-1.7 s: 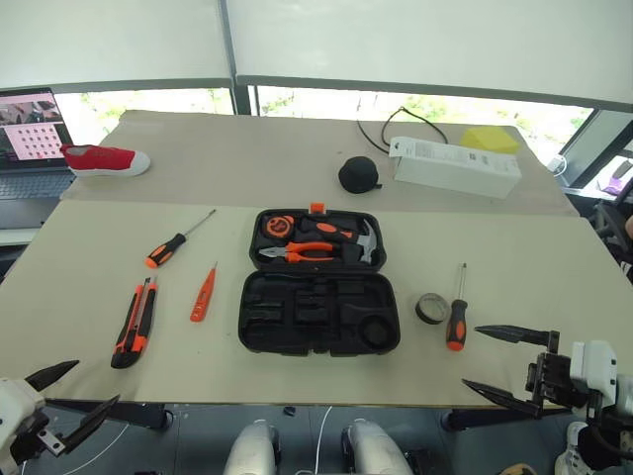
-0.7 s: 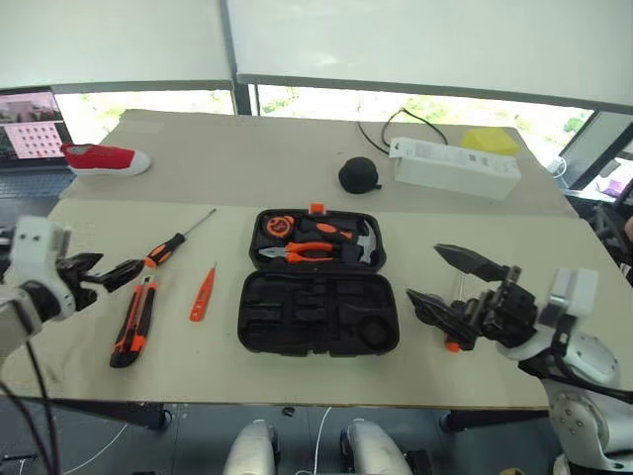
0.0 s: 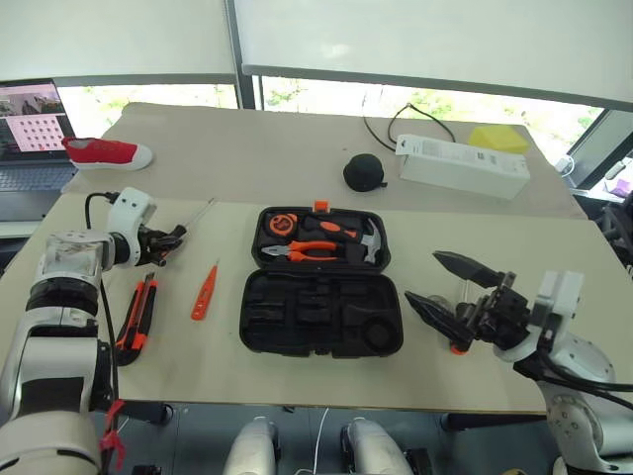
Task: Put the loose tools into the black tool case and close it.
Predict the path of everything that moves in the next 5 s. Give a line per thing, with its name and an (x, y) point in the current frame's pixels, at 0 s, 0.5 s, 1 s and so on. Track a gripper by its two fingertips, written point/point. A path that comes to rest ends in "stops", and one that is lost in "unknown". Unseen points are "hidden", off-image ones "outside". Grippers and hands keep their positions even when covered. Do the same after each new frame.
black and orange screwdriver: (179, 235) (243, 257) (307, 279) stops
black and orange screwdriver: (460, 313) (460, 313) (460, 313) (460, 313) (460, 313) (460, 313) (460, 313) (460, 313) (460, 313) (461, 297) (465, 256)
left gripper: (176, 237)/(183, 241) (238, 256)/(241, 262) (300, 276)/(300, 282) (304, 273)/(304, 284) (308, 275)/(309, 282) (277, 279)/(280, 298) (238, 282)/(244, 320) (228, 282)/(234, 334) (248, 281)/(253, 336) (246, 280)/(252, 335) (239, 274)/(248, 329)
right gripper: (432, 253)/(405, 292) (448, 267)/(420, 307) (463, 281)/(436, 322) (454, 283)/(429, 324) (454, 290)/(428, 330) (488, 321)/(456, 352) (530, 358)/(491, 378) (532, 354)/(490, 366) (487, 314)/(450, 328) (474, 300)/(447, 318) (481, 272)/(468, 280)

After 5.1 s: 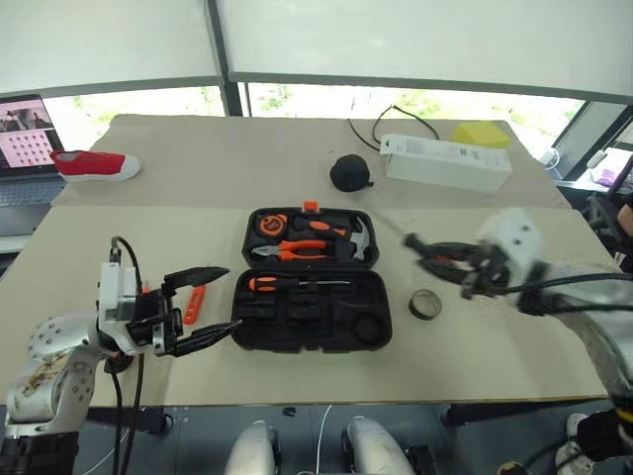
black and orange screwdriver: (412, 240) (370, 273) (340, 292) (336, 296) (333, 296) (328, 296) (331, 297) (337, 297) stops
orange voltage tester pen: (205, 293) (205, 293) (205, 293) (205, 293) (205, 293) (205, 293) (205, 293) (205, 293) (205, 293) (204, 291) (242, 270)
left gripper: (229, 270)/(242, 321) (217, 287)/(233, 336) (210, 298)/(228, 345) (214, 298)/(230, 345) (213, 297)/(230, 343) (211, 297)/(229, 340) (175, 295)/(204, 330) (22, 368)/(76, 371) (126, 322)/(158, 324) (205, 285)/(214, 288) (242, 261)/(244, 273)
right gripper: (423, 247)/(417, 261) (375, 273)/(372, 283) (342, 287)/(341, 295) (339, 287)/(337, 299) (332, 287)/(332, 295) (325, 288)/(325, 293) (330, 274)/(327, 286) (413, 272)/(402, 319) (410, 262)/(398, 314) (408, 259)/(397, 314) (431, 273)/(417, 328)

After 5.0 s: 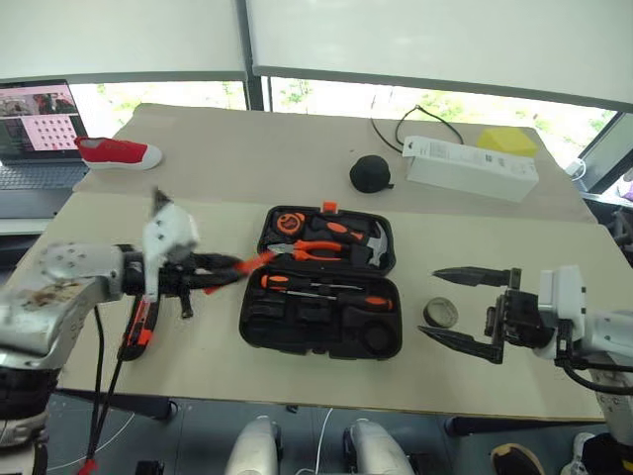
orange voltage tester pen: (242, 270) (291, 304) (293, 306) (294, 307) (300, 303) (296, 305) stops
left gripper: (242, 261)/(244, 273) (286, 301)/(285, 309) (288, 303)/(287, 311) (290, 304)/(289, 313) (296, 299)/(294, 308) (292, 301)/(291, 310) (289, 303)/(287, 312) (296, 278)/(293, 312) (294, 293)/(294, 298) (302, 300)/(301, 305) (182, 332)/(203, 338)
right gripper: (431, 273)/(417, 328) (425, 287)/(412, 340) (420, 288)/(407, 341) (415, 289)/(402, 342) (412, 289)/(398, 342) (411, 288)/(397, 340) (411, 286)/(397, 338) (407, 289)/(393, 341) (405, 286)/(391, 336) (404, 287)/(390, 336) (407, 296)/(396, 349)

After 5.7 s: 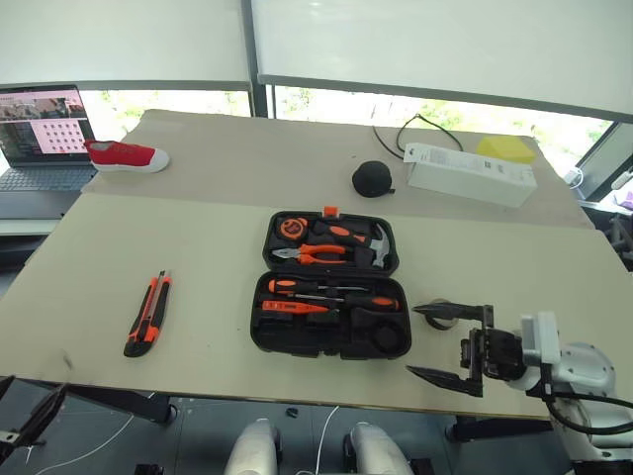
orange and black utility knife: (136, 323) (136, 323) (145, 319) (261, 310) (304, 329) (313, 335) stops
left gripper: (15, 376)/(66, 385) (119, 305)/(161, 305) (140, 311)/(164, 311) (267, 300)/(268, 326) (302, 318)/(299, 339) (313, 325)/(309, 345) (322, 294)/(323, 345) (325, 329)/(324, 334) (326, 330)/(325, 334) (309, 279)/(305, 306) (277, 281)/(280, 322)
right gripper: (411, 309)/(405, 366) (392, 286)/(383, 344) (393, 291)/(384, 349) (417, 303)/(409, 358) (432, 318)/(420, 374) (431, 322)/(419, 378) (428, 315)/(414, 371) (427, 315)/(412, 367) (427, 315)/(411, 367) (461, 313)/(436, 355) (463, 306)/(441, 345)

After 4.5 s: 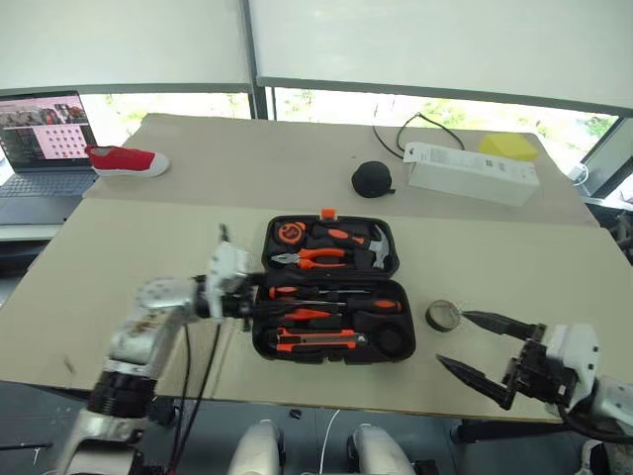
black tool case: (331, 290) (331, 290) (331, 290) (331, 290) (331, 290) (331, 290) (329, 291) (326, 292) (322, 298) (329, 308) (329, 308)
black and orange screwdriver: (314, 292) (314, 292) (314, 292) (314, 292) (314, 292) (314, 292) (311, 293) (307, 294) (304, 298) (309, 309) (309, 309)
black and orange screwdriver: (351, 304) (351, 304) (351, 304) (351, 304) (351, 304) (351, 304) (349, 305) (345, 307) (341, 313) (347, 322) (347, 322)
orange voltage tester pen: (299, 314) (299, 314) (299, 314) (299, 314) (299, 314) (299, 314) (296, 315) (292, 316) (288, 320) (294, 333) (294, 333)
orange and black utility knife: (314, 340) (314, 340) (314, 340) (314, 340) (314, 340) (314, 340) (311, 342) (307, 343) (301, 349) (310, 363) (310, 363)
roll of black tape: (435, 310) (435, 310) (437, 310) (445, 314) (392, 321) (390, 332) (390, 339) (385, 343) (380, 352) (392, 360) (392, 360)
left gripper: (309, 279)/(305, 306) (277, 281)/(280, 322) (268, 284)/(274, 336) (273, 286)/(277, 341) (271, 301)/(273, 356) (267, 309)/(268, 366) (264, 299)/(263, 342) (261, 284)/(259, 304) (251, 276)/(253, 284) (222, 274)/(239, 291) (263, 265)/(268, 270)
right gripper: (461, 313)/(436, 355) (463, 306)/(441, 345) (451, 306)/(434, 337) (442, 313)/(432, 321) (389, 323)/(376, 335) (388, 333)/(377, 347) (388, 317)/(387, 338) (391, 298)/(392, 310) (395, 287)/(396, 295) (418, 268)/(408, 283) (389, 268)/(384, 273)

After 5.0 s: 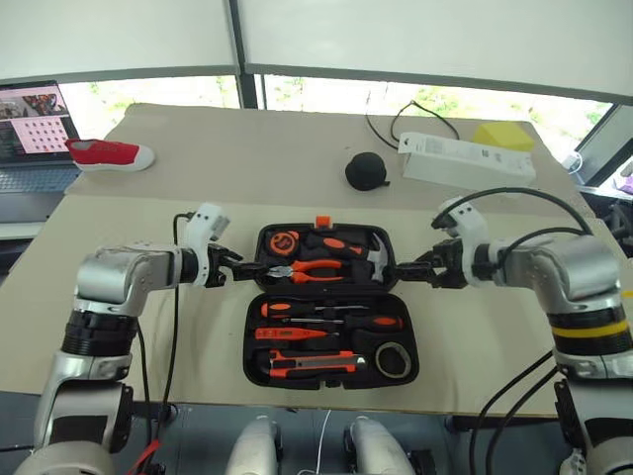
black tool case: (329, 308) (331, 306) (325, 308) (318, 311) (316, 309) (318, 302) (315, 288) (316, 286) (314, 286) stops
left gripper: (263, 265)/(268, 270) (273, 263)/(277, 268) (242, 269)/(252, 281) (210, 275)/(228, 293) (198, 282)/(213, 299) (223, 289)/(229, 299) (245, 310)/(245, 315) (232, 271)/(232, 276) (318, 263)/(318, 268) (318, 266)/(318, 271) (316, 268)/(316, 273)
right gripper: (389, 268)/(384, 273) (387, 264)/(383, 270) (399, 275)/(391, 292) (411, 286)/(400, 313) (418, 304)/(407, 328) (383, 319)/(378, 331) (362, 310)/(361, 315) (376, 307)/(375, 311) (356, 322)/(355, 326) (343, 320)/(342, 325) (339, 314)/(338, 318)

